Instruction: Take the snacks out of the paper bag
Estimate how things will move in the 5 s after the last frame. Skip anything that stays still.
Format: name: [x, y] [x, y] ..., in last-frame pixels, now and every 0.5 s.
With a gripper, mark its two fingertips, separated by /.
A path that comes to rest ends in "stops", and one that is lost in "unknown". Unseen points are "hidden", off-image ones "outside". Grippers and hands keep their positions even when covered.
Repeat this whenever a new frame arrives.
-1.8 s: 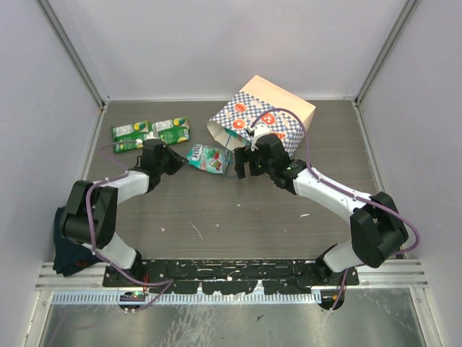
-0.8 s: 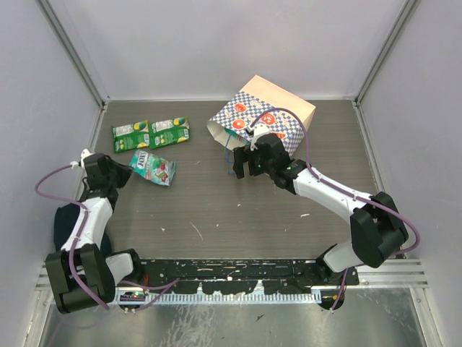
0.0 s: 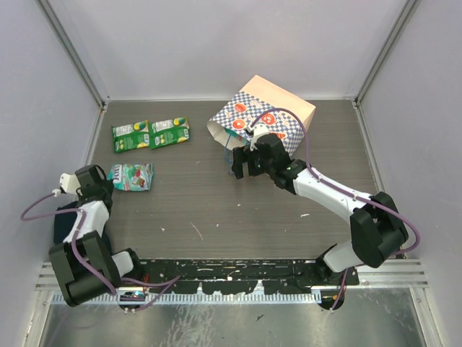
checkered paper bag: [262, 119] [262, 119] [262, 119] [262, 119] [262, 119] [262, 119] [263, 120] [267, 123] [269, 123] [271, 124] [274, 126]
robot's left gripper: [106, 186]/[106, 185] [108, 182]/[108, 181] [103, 179]/[106, 156] [90, 157]/[102, 135] [168, 151]/[185, 139] [197, 151]/[212, 139] [194, 151]/[207, 138] [221, 148]/[229, 138] [233, 142]/[240, 133] [234, 140]/[242, 130] [240, 136]/[248, 126]
robot's right gripper: [233, 168]/[254, 161] [233, 168]/[254, 161] [230, 170]/[251, 163] [229, 173]/[250, 166] [230, 167]/[251, 161] [216, 160]/[237, 148] [225, 163]/[226, 163] [239, 136]/[240, 136] [237, 133]/[237, 133] [231, 134]/[232, 134] [221, 141]/[222, 141]

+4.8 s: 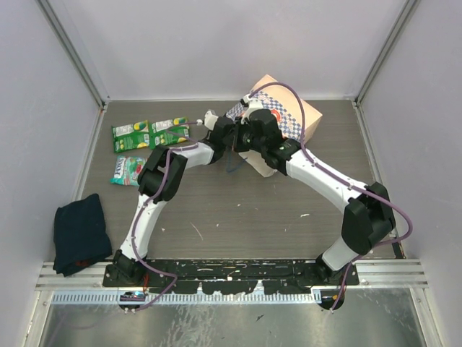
checkered paper bag: [273, 125] [276, 128] [276, 131] [273, 132] [269, 134] [266, 134] stops
teal candy packet: hidden hidden hidden hidden hidden [182, 166] [155, 179] [166, 181] [172, 178] [171, 171] [172, 170]
robot's left gripper: [238, 136]/[246, 126] [245, 134]/[246, 133] [240, 137]/[240, 137] [231, 147]/[231, 147] [215, 151]/[216, 151] [164, 158]/[164, 158] [135, 174]/[135, 174] [147, 187]/[147, 186] [153, 186]/[153, 186] [157, 177]/[157, 176] [158, 186]/[155, 162]
robot's right gripper: [223, 141]/[224, 141] [219, 142]/[219, 142] [219, 142]/[220, 142] [229, 133]/[229, 133] [236, 132]/[236, 132] [238, 132]/[239, 132] [236, 136]/[237, 136] [235, 139]/[235, 139] [232, 145]/[233, 145] [230, 148]/[231, 148] [231, 149]/[231, 149]

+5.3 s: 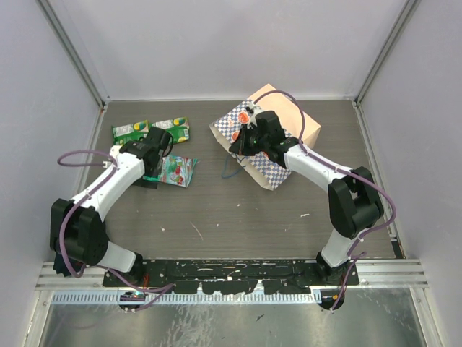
checkered paper bag: [265, 136] [266, 135] [269, 134] [272, 133] [273, 133] [273, 133] [274, 132] [289, 128] [305, 124] [318, 121] [325, 123]
purple snack packet: hidden hidden hidden hidden hidden hidden hidden hidden hidden [224, 139] [215, 133]
robot's left gripper: [152, 182]/[156, 156] [186, 167]/[204, 153] [222, 152]/[235, 142] [238, 148]/[246, 138] [243, 145]/[248, 134] [249, 137]/[253, 129] [251, 132]/[251, 131] [246, 132]/[247, 132] [228, 138]/[228, 137] [217, 136]/[217, 136] [203, 133]/[203, 133]
robot's right gripper: [231, 150]/[232, 150] [234, 140]/[235, 140] [254, 122]/[254, 122] [256, 111]/[256, 111] [241, 110]/[241, 110] [219, 116]/[220, 116] [220, 113]/[221, 113] [257, 103]/[257, 103] [284, 98]/[284, 98] [314, 102]/[314, 103] [302, 105]/[303, 105]

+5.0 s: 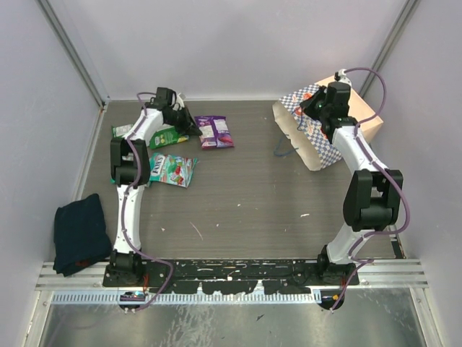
checkered paper bag: [326, 123] [327, 122] [319, 125] [312, 128] [306, 130] [305, 132] [305, 134] [305, 136] [302, 135] stops
robot's left gripper: [202, 134]/[202, 133] [188, 131]/[194, 128] [176, 130]/[195, 123] [169, 115]/[192, 111] [197, 131]/[220, 129] [238, 135]/[251, 129] [269, 163]/[276, 157] [290, 157]/[296, 152] [295, 156]/[302, 150] [295, 160]/[303, 154] [300, 160]/[301, 159]
robot's right gripper: [301, 105]/[301, 105] [280, 110]/[281, 110] [269, 106]/[270, 106] [261, 106]/[262, 107] [255, 107]/[255, 107] [260, 117]/[260, 117] [262, 120]/[263, 121] [262, 125]/[262, 125] [256, 125]/[257, 125] stops

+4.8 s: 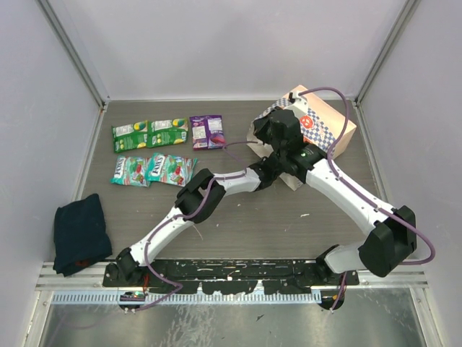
checkered paper bag: [301, 136] [295, 138] [287, 138] [290, 136] [297, 137] [301, 137] stops
teal candy packet: [133, 171] [133, 171] [133, 171] [133, 171] [133, 171] [133, 171] [133, 171] [133, 171] [127, 170] [123, 171] [123, 171]
teal candy packet: [172, 170] [172, 170] [172, 170] [172, 170] [172, 170] [172, 170] [171, 170] [171, 170] [164, 171] stops
purple snack packet: hidden hidden hidden [282, 160] [259, 157] [230, 168] [218, 173] [213, 174] stops
orange snack packet: hidden hidden [265, 139] [265, 138] [274, 143] [278, 145] stops
robot's left gripper: [300, 161]/[307, 156] [292, 161]/[293, 160] [281, 159]/[281, 159] [271, 156]/[271, 156] [255, 149]/[256, 149] [217, 163]/[217, 163] [218, 172]/[218, 172] [201, 168]/[201, 168] [179, 165]/[201, 165] [224, 159]/[245, 167] [258, 183]/[277, 198]
robot's right gripper: [255, 122]/[256, 122] [259, 118]/[260, 118] [273, 111]/[273, 111] [280, 113]/[280, 113] [285, 114]/[286, 115] [296, 119]/[297, 120] [293, 121]/[293, 122] [291, 122]/[292, 122] [289, 124]/[290, 124] [290, 124]/[290, 124] [293, 125]/[293, 125]

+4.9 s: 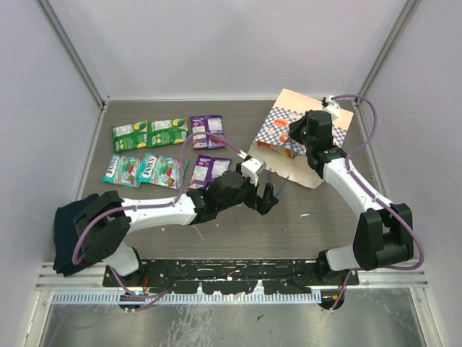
checkered paper bag: [301, 138] [303, 137] [306, 137] [305, 135] [305, 134] [305, 134] [305, 133] [308, 132] [312, 133] [310, 131] [306, 127]
orange snack packet: [279, 145] [283, 147] [287, 148] hidden hidden hidden hidden [282, 139] hidden [282, 136] hidden
robot's left gripper: [258, 184]/[277, 198] [263, 183]/[283, 196] [269, 164]/[289, 173] [253, 151]/[270, 152] [246, 140]/[263, 141] [252, 152]/[265, 144] [256, 159]/[268, 146] [262, 157]/[270, 146] [277, 150]/[281, 144] [263, 145]/[267, 140] [254, 117]/[257, 114]
robot's right gripper: [293, 125]/[293, 126] [301, 126]/[301, 126] [306, 131]/[306, 132] [301, 135]/[302, 135] [290, 131]/[290, 131] [287, 126]/[287, 126] [289, 126]/[289, 127] [299, 125]/[300, 125] [308, 124]/[309, 124] [302, 123]/[303, 123] [279, 116]/[280, 116]

